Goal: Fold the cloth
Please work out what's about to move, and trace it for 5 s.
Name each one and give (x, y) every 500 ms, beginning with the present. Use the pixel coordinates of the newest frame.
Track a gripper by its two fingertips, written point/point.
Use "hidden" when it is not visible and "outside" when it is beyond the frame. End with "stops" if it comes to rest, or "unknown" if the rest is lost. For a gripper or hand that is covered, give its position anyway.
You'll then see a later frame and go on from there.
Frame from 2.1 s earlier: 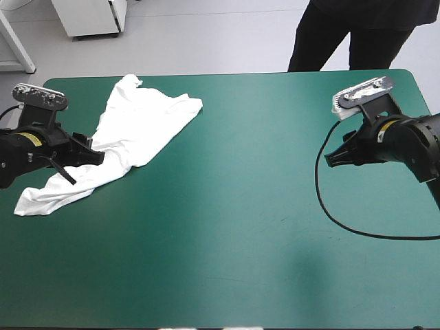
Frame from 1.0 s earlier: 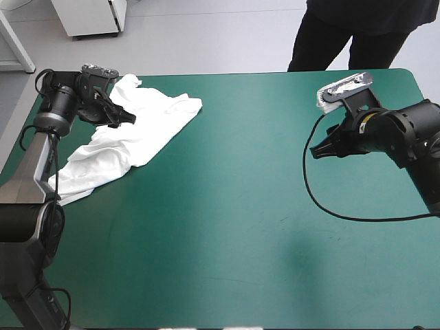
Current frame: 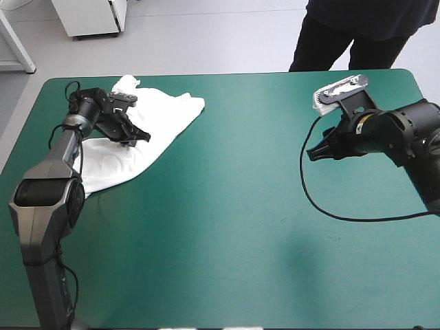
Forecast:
white t-shirt: (122, 143) (165, 161) (209, 178) (252, 196) stops
left gripper: (129, 143)/(133, 144) (169, 161)/(176, 164) (210, 179)/(218, 183) (250, 197)/(261, 202) (188, 191)/(201, 195) (136, 188)/(150, 192) (135, 193)/(147, 199) (139, 194)/(147, 199) (145, 194)/(149, 196) (152, 194)/(155, 196) (157, 193)/(160, 195)
right gripper: (323, 133)/(326, 131) (326, 138)/(329, 135) (329, 142)/(332, 139) (332, 146)/(335, 144) (327, 148)/(330, 145) (323, 148)/(325, 146) (321, 149)/(323, 146) (317, 149)/(322, 146) (317, 155)/(327, 152) (324, 169)/(339, 167) (330, 181)/(348, 179)

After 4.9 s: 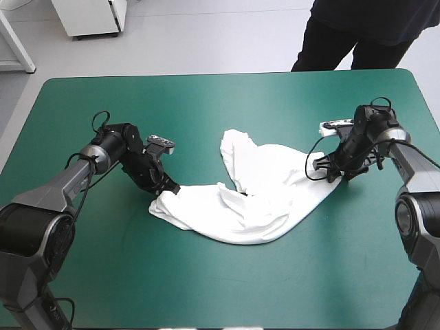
white t-shirt: (252, 196) (252, 196) (249, 194) (250, 190) (265, 191) (254, 211) (235, 199) (237, 193) stops
left gripper: (157, 193)/(160, 195) (157, 194)/(160, 196) (149, 187)/(152, 189) (136, 171)/(140, 174) outside outside (75, 93)/(80, 95) (136, 120)/(143, 122) (132, 122)/(144, 125) (131, 144)/(148, 148) (156, 224)/(171, 232)
right gripper: (330, 181)/(348, 179) (329, 181)/(341, 179) (329, 164)/(333, 163) (353, 132)/(357, 129) (405, 115)/(408, 111) (392, 103)/(395, 99) (338, 95)/(341, 92) (307, 113)/(313, 111) (302, 120)/(314, 118) (313, 132)/(331, 131) (327, 171)/(345, 173)

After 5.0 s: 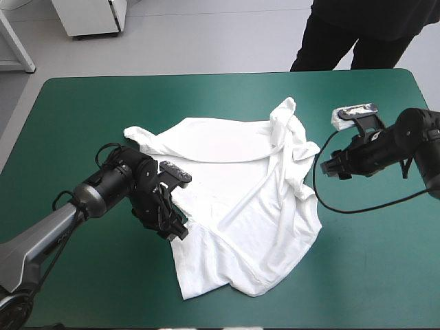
white t-shirt: (239, 193) (239, 193) (239, 193) (239, 193) (239, 193) (239, 193) (239, 193) (237, 193) (217, 155) (215, 178) (226, 212)
left gripper: (159, 232)/(173, 240) (167, 231)/(181, 238) (174, 235)/(187, 243) (175, 233)/(179, 236) (176, 234)/(180, 236) (178, 236)/(182, 238) (180, 238)/(184, 241) (171, 228)/(175, 231) (107, 142)/(111, 146) outside outside
right gripper: (329, 175)/(346, 177) (328, 184)/(344, 191) (331, 183)/(347, 190) (327, 179)/(343, 184) (311, 158)/(328, 160) (305, 152)/(321, 150) (305, 152)/(311, 151) (305, 157)/(309, 156) (349, 96)/(352, 94) outside outside

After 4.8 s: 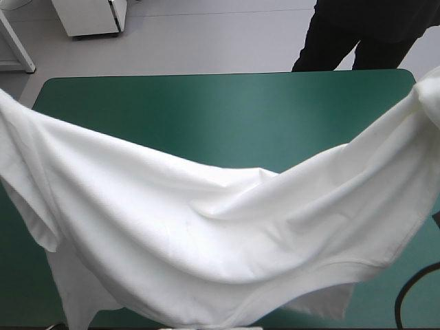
white t-shirt: (221, 217) (233, 206) (244, 197) stops
left gripper: outside outside (161, 129)/(165, 131) (163, 136)/(175, 139) (150, 172)/(164, 176) (134, 213)/(149, 218) (120, 251)/(135, 256) (125, 249)/(135, 253) (129, 246)/(136, 249) (133, 245)/(137, 247) (135, 244)/(139, 247)
right gripper: outside outside (324, 114)/(329, 112) (322, 128)/(335, 126) (325, 152)/(339, 155) (329, 179)/(343, 185) (333, 204)/(347, 214) (339, 220)/(353, 227) (344, 236)/(358, 240) (344, 249)/(357, 250) (337, 257)/(345, 257)

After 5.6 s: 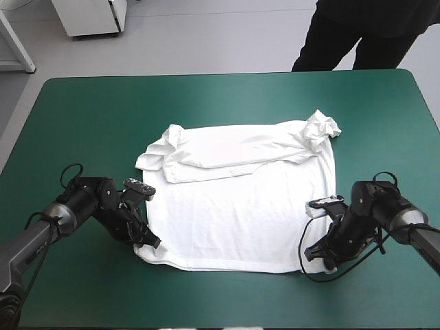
white t-shirt: (243, 197) (232, 181) (185, 189) (227, 144) (235, 97) (238, 58) (234, 48) (230, 92) (233, 110) (235, 129) (238, 164)
left gripper: (137, 244)/(141, 247) (125, 198)/(128, 200) (24, 100)/(28, 105) outside outside outside outside (142, 65)/(146, 67) (141, 111)/(145, 113) (139, 158)/(143, 160) (128, 227)/(132, 229)
right gripper: (328, 267)/(332, 265) (313, 202)/(317, 199) (349, 86)/(353, 81) outside outside outside outside (311, 62)/(314, 59) (320, 105)/(323, 102) (329, 147)/(333, 145) (341, 207)/(345, 205)

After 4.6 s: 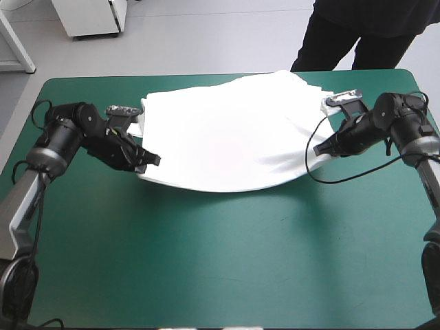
white t-shirt: (235, 133) (238, 168) (238, 192) (239, 204) stops
left gripper: (137, 168)/(142, 171) (127, 236)/(131, 238) (122, 279)/(126, 282) (122, 294)/(126, 296) (107, 272)/(128, 272) (97, 195)/(119, 196) (110, 188)/(129, 189) (123, 180)/(139, 183) (136, 173)/(149, 177) (142, 173)/(147, 175) (146, 173)/(151, 175)
right gripper: (331, 154)/(335, 152) (342, 216)/(346, 214) (351, 271)/(355, 269) (355, 296)/(359, 294) (350, 258)/(368, 275) (346, 184)/(363, 200) (339, 175)/(356, 184) (332, 166)/(350, 168) (325, 158)/(344, 153) (325, 163)/(343, 159) (322, 170)/(337, 168)

